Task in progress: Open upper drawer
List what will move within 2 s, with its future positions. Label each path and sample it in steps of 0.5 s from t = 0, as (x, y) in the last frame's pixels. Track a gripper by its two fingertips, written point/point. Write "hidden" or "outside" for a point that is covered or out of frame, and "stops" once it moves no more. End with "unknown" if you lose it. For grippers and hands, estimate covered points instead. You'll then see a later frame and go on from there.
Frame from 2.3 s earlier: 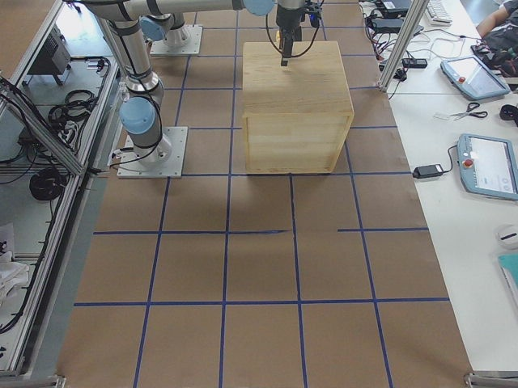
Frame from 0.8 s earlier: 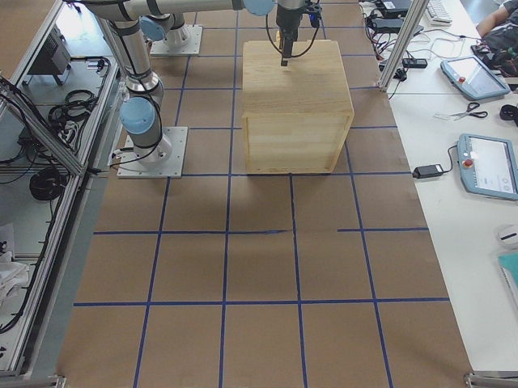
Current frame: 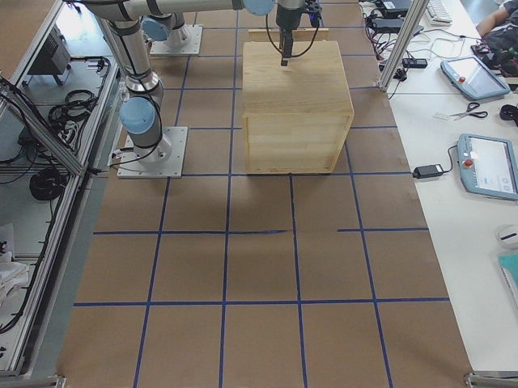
wooden upper drawer: (290, 59) (289, 53) (289, 48) stops
right gripper: (289, 30)/(288, 38) (289, 25)/(288, 33) (288, 21)/(287, 29) (288, 18)/(287, 26) (288, 16)/(287, 24)

